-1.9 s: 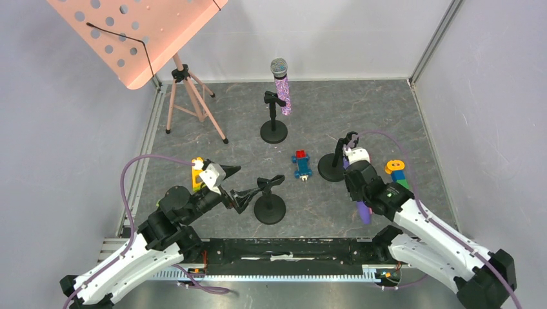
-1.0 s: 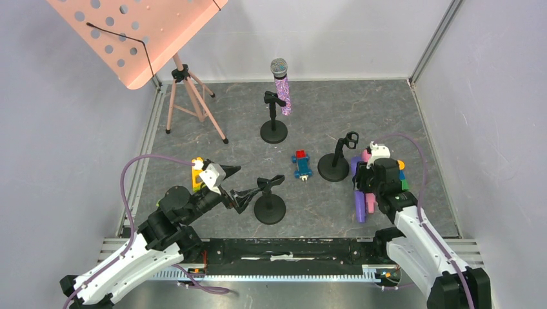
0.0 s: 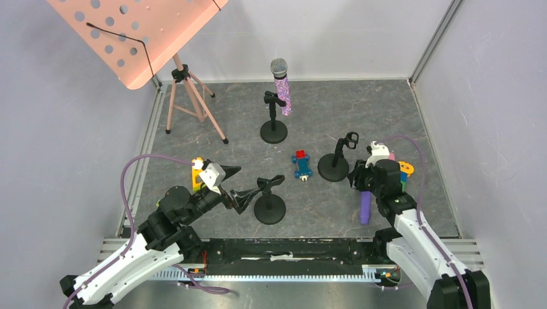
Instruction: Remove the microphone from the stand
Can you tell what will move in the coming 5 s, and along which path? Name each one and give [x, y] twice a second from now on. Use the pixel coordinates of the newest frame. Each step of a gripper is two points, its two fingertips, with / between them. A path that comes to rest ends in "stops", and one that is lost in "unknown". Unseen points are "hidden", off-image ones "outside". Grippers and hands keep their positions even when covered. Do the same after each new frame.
black microphone stand with spring clip: [270, 201] [270, 201] [270, 201] [270, 201] [270, 201] [270, 201] [270, 201] [270, 201] [272, 197] [274, 193] [259, 177]
black microphone stand with ring holder: [337, 159] [337, 159] [337, 159] [337, 159] [337, 156] [336, 143] stops
robot's left gripper: [242, 168]/[259, 187] [242, 168]/[260, 187] [233, 166]/[252, 182] [227, 171]/[247, 178] [235, 182]/[252, 188] [250, 192]/[265, 200] [257, 197]/[271, 208] [261, 193]/[272, 203] [265, 188]/[274, 196] [272, 193]/[277, 197] [261, 181]/[263, 182]
robot's right gripper: [349, 175]/[357, 174] [345, 174]/[357, 172] [331, 177]/[342, 175] [320, 182]/[329, 183] [321, 175]/[332, 178] [322, 161]/[329, 165] [327, 161]/[335, 160] [329, 165]/[340, 163] stops

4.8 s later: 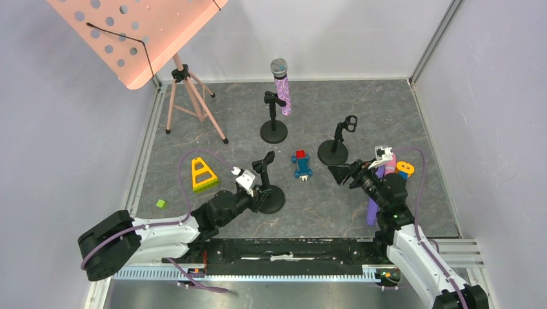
black microphone stand with spring clip: [268, 186] [238, 156] [228, 146] stops
robot's left gripper: [267, 186]/[270, 188] [236, 156]/[238, 157] [226, 147]/[229, 147] [215, 147]/[235, 147] [236, 158]/[251, 167] [268, 132]/[288, 141] [257, 131]/[280, 135] [263, 122]/[283, 126] [265, 114]/[283, 117] [272, 112]/[284, 115] [273, 110]/[282, 113]
robot's right gripper: [329, 166]/[342, 164] [326, 168]/[339, 164] [325, 170]/[338, 164] [324, 170]/[337, 164] [324, 168]/[337, 162] [324, 167]/[337, 161] [333, 163]/[350, 155] [333, 165]/[351, 159] stops

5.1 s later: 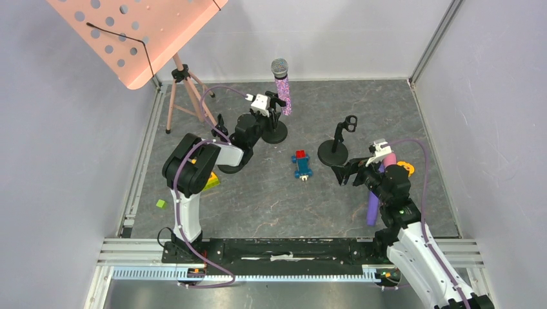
glittery purple microphone: [282, 86] [280, 91] [283, 117] [278, 148] [284, 163] [285, 164] [285, 164] [285, 164] [282, 160] [291, 167] [295, 157]
black microphone stand with side clamp: [273, 120] [273, 124] [274, 148] [274, 176] [277, 188] [277, 188] [277, 188] [277, 188] [276, 188] [282, 196] [285, 191]
robot's left gripper: [274, 110]/[280, 112] [274, 113]/[279, 116] [276, 138]/[282, 140] [275, 166]/[281, 169] [272, 180]/[283, 187] [262, 178]/[278, 195] [267, 173]/[277, 193] [277, 175]/[282, 191] [279, 177]/[281, 183] [283, 184]/[288, 188] [283, 178]/[289, 180]
robot's right gripper: [333, 166]/[352, 159] [332, 166]/[351, 160] [331, 166]/[349, 159] [329, 167]/[346, 161] [325, 168]/[340, 162] [322, 174]/[335, 162] [321, 175]/[333, 164] [321, 175]/[333, 164] [320, 175]/[332, 164] [316, 172]/[332, 161] [313, 175]/[329, 160]

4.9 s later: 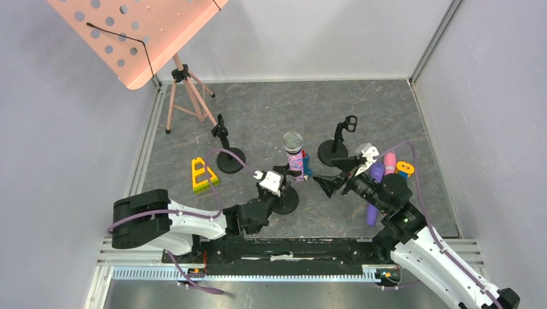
robot's left gripper: [283, 178]/[289, 180] [281, 181]/[294, 188] [273, 179]/[292, 196] [265, 172]/[281, 192] [277, 168]/[288, 190] [284, 168]/[292, 188] [277, 168]/[286, 185] [270, 169]/[283, 189] [272, 171]/[284, 192] [273, 171]/[284, 192] [267, 169]/[279, 190]
robot's right gripper: [314, 175]/[329, 161] [301, 183]/[316, 166] [292, 189]/[308, 171] [293, 181]/[313, 164] [286, 167]/[307, 151] [288, 162]/[306, 150] [281, 166]/[296, 156] [276, 167]/[290, 161] [270, 175]/[293, 160] [280, 174]/[302, 160] [274, 175]/[296, 160]

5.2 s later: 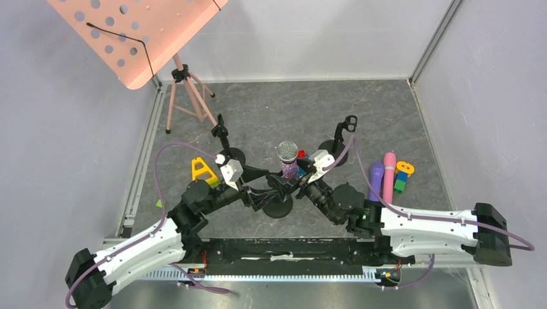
robot's right gripper: [271, 175]/[293, 159] [272, 172]/[289, 160] [274, 171]/[292, 159] [274, 173]/[291, 161] [275, 172]/[293, 161] [275, 172]/[293, 160] [273, 169]/[288, 159] [273, 169]/[289, 159] [277, 166]/[291, 157] [279, 164]/[290, 157] [272, 162]/[284, 154]

